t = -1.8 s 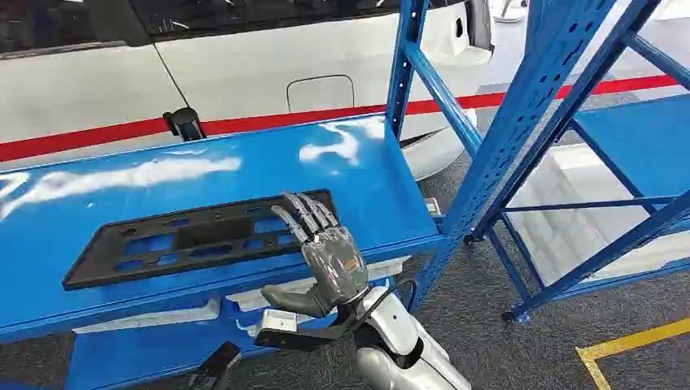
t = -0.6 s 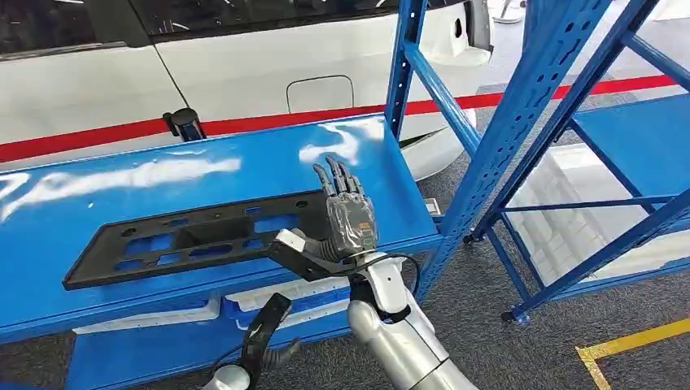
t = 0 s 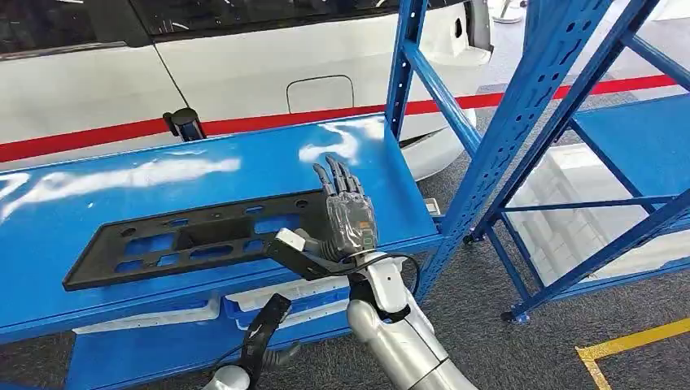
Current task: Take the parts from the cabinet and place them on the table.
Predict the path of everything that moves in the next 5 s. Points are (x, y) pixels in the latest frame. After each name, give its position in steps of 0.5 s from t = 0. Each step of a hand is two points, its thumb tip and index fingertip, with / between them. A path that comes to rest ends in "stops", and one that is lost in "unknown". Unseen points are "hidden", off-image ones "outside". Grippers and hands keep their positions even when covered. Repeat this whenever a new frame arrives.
right robot hand: (293, 231)/(315, 165) (298, 244)/(321, 172) (300, 256)/(319, 181) (288, 260)/(288, 192) (280, 254)/(276, 189) (271, 248)/(264, 186) (262, 247)/(252, 187) (255, 250)/(240, 192) (239, 242)/(221, 177) (221, 231)/(203, 159) (230, 234)/(218, 162)
left robot hand: (300, 345)/(263, 319) (292, 347)/(255, 319) (286, 348)/(248, 320) (285, 347)/(247, 320) (286, 345)/(248, 318) (287, 343)/(249, 316) (287, 340)/(248, 315) (285, 338)/(247, 314) (279, 336)/(242, 314) (271, 334)/(234, 314) (266, 334)/(232, 314)

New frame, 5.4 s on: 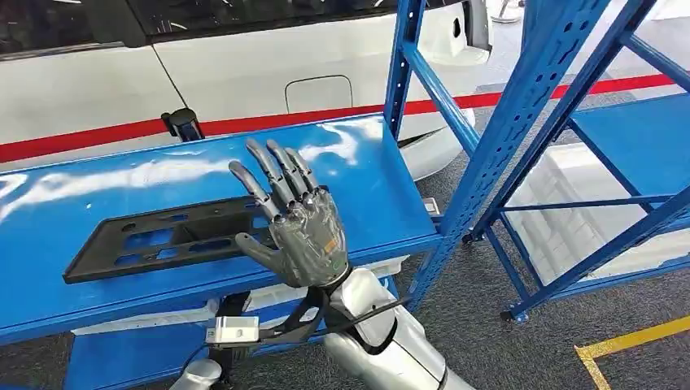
right robot hand: (237, 237)/(231, 165) (238, 276)/(227, 207) (242, 298)/(231, 230) (249, 297)/(237, 234) (255, 278)/(242, 217) (251, 264)/(239, 200) (252, 262)/(241, 199) (253, 261)/(243, 198) (251, 257)/(236, 197) (251, 251)/(236, 208) (251, 247)/(238, 217)
left robot hand: (263, 334)/(230, 314) (260, 334)/(226, 315) (261, 334)/(225, 316) (265, 333)/(228, 314) (269, 329)/(231, 310) (272, 328)/(233, 308) (273, 328)/(234, 308) (274, 328)/(235, 307) (280, 323)/(241, 303) stops

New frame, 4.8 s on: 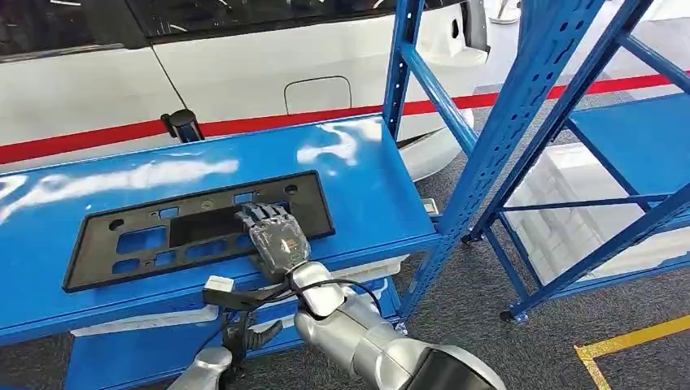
black license plate holder: (198, 228) (198, 232) (198, 236) (192, 230) (179, 211) (166, 191) (169, 188) (175, 190) (181, 191) (224, 218) (241, 217)
right robot hand: (251, 248)/(237, 215) (252, 245)/(240, 218) (252, 243)/(242, 221) (252, 235)/(243, 216) (252, 218)/(243, 199) (252, 202)/(243, 181) (256, 199)/(247, 179) (261, 200)/(252, 181) (266, 201)/(257, 183) (341, 243)/(332, 219) (364, 247)/(356, 224)
left robot hand: (281, 322)/(241, 303) (282, 321)/(242, 302) (282, 320)/(242, 301) (281, 319)/(241, 301) (277, 321)/(238, 303) (274, 322)/(235, 305) (271, 324)/(232, 306) (269, 326)/(230, 308) (267, 328)/(227, 309) (246, 358)/(204, 341) (237, 369)/(193, 352)

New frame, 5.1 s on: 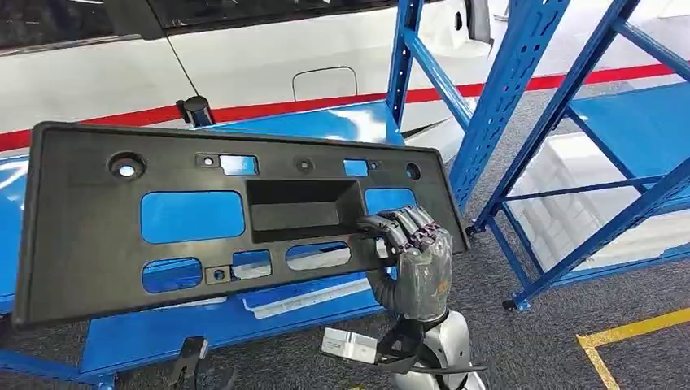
black license plate holder: (244, 215) (247, 226) (248, 211) (256, 205) (264, 203) (267, 210) (264, 211) (255, 218) stops
right robot hand: (365, 246)/(358, 223) (368, 250)/(359, 227) (377, 245)/(369, 221) (383, 244)/(376, 221) (386, 244)/(379, 221) (389, 248)/(380, 225) (389, 246)/(381, 223) (381, 246)/(373, 223) stops

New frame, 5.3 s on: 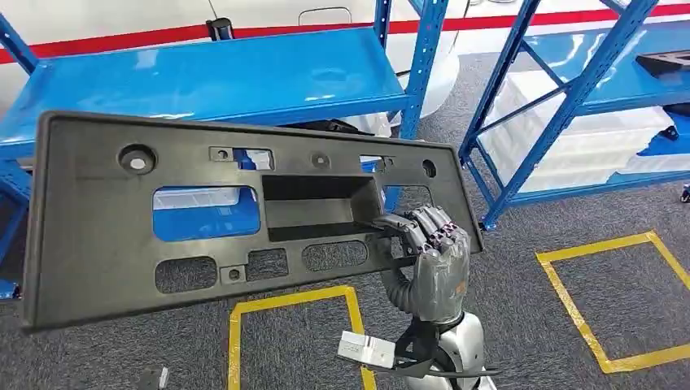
black license plate holder: (252, 213) (252, 218) (252, 223) (251, 228) (252, 223) (253, 227) (252, 226) (249, 229) (251, 229) (252, 224) (257, 227)

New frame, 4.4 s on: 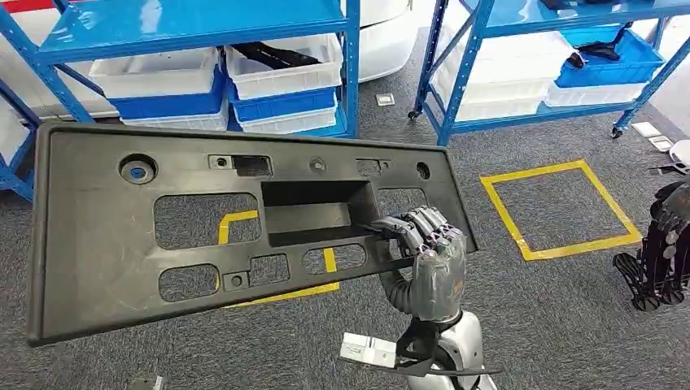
black license plate holder: (252, 223) (253, 228) (270, 223) (286, 217) (293, 205) (290, 187) (294, 186) (296, 176) (299, 170) (295, 176) (300, 173)
right robot hand: (379, 247)/(370, 224) (381, 249)/(371, 226) (391, 252)/(383, 229) (401, 255)/(395, 232) (406, 256)/(401, 232) (403, 251)/(398, 228) (402, 248)/(398, 224) stops

